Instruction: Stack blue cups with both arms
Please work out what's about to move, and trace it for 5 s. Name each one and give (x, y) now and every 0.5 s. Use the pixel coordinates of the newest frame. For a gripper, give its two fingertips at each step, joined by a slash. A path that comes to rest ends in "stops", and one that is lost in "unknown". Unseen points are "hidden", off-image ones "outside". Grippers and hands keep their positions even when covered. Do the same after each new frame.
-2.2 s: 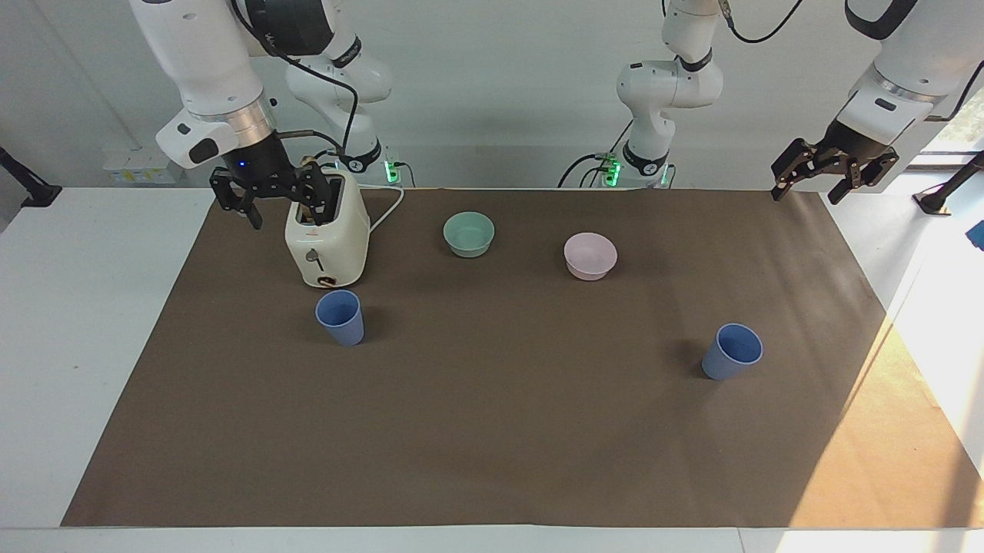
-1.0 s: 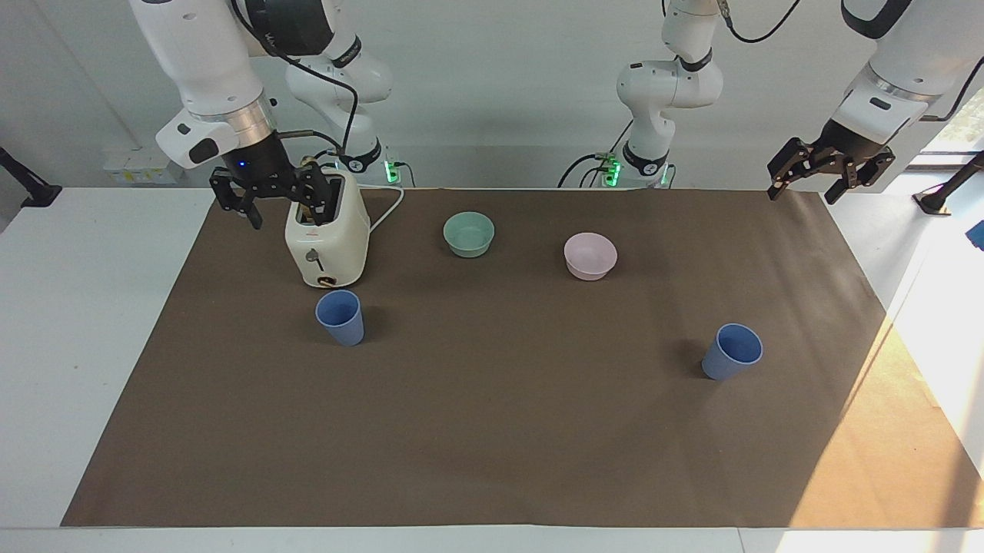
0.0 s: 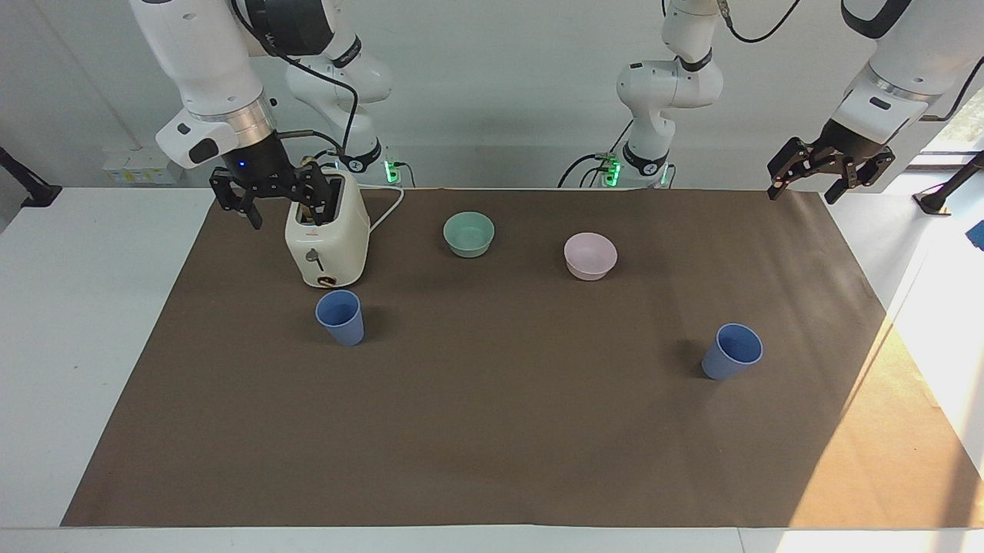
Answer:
blue cup: (732, 350) (732, 350) (732, 350) (732, 350) (732, 350) (731, 350) (730, 348) (656, 345) (583, 335) (534, 326) (534, 326)
robot's left gripper: (775, 196)/(828, 199) (775, 198)/(829, 201) (747, 245)/(799, 248) (738, 299)/(787, 303) (746, 342)/(795, 344) (740, 348)/(770, 350) (749, 350)/(752, 350) (683, 350)/(686, 350) (575, 333)/(578, 333) (543, 327)/(563, 328) (588, 321)/(633, 320)
robot's right gripper: (261, 225)/(317, 222) (261, 225)/(317, 222) (261, 225)/(317, 222) (261, 225)/(317, 222) (261, 225)/(317, 222) (255, 225)/(312, 223) (253, 225)/(309, 223) (252, 225)/(308, 223) (252, 225)/(308, 223) (252, 225)/(308, 223) (249, 239)/(303, 238)

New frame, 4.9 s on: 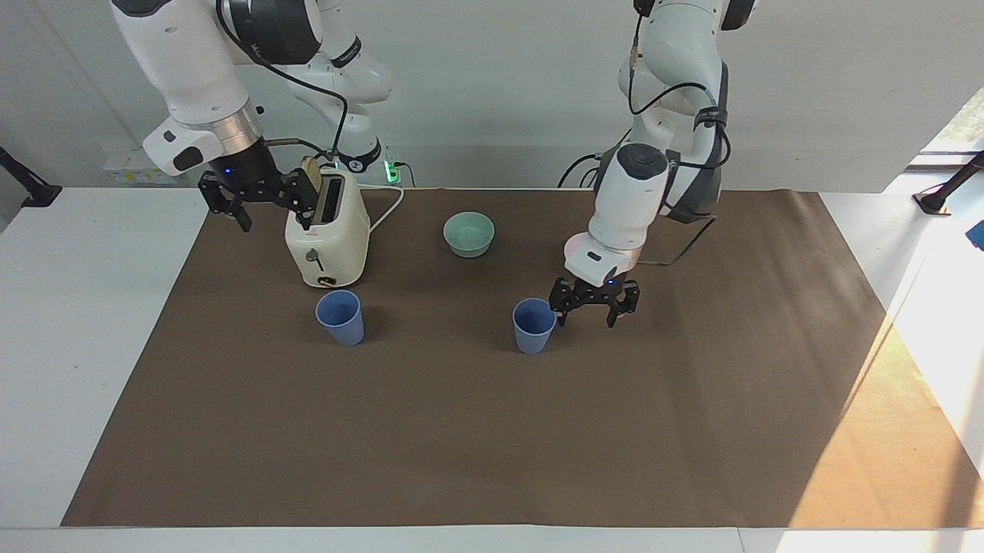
blue cup: (340, 316) (340, 316) (340, 316) (340, 316) (340, 316) (349, 312) (388, 290) (491, 272) (536, 278) (535, 293) (535, 296)
robot's left gripper: (565, 325)/(609, 325) (667, 293)/(715, 294) (768, 262)/(822, 263) (790, 226)/(845, 228) stops
robot's right gripper: (250, 229)/(305, 228) (267, 269)/(316, 269) (281, 300)/(326, 300) (291, 312)/(334, 312) (311, 315)/(322, 315) (325, 308)/(327, 308) (359, 285)/(362, 285) (471, 261)/(474, 261) (512, 273)/(514, 272) (513, 286)/(516, 286) (512, 290)/(514, 290)

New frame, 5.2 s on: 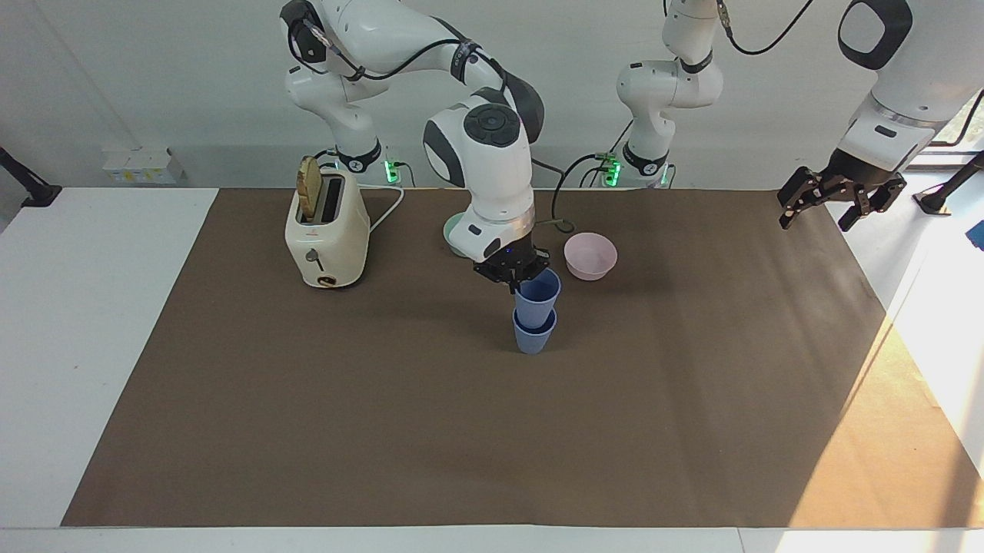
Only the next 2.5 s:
blue cup: (535, 296) (535, 320) stops
robot's right gripper: (513, 291)/(515, 291) (496, 294)/(527, 292) (411, 301)/(462, 296) (320, 257)/(378, 253) (231, 244)/(291, 244) (235, 242)/(294, 242)

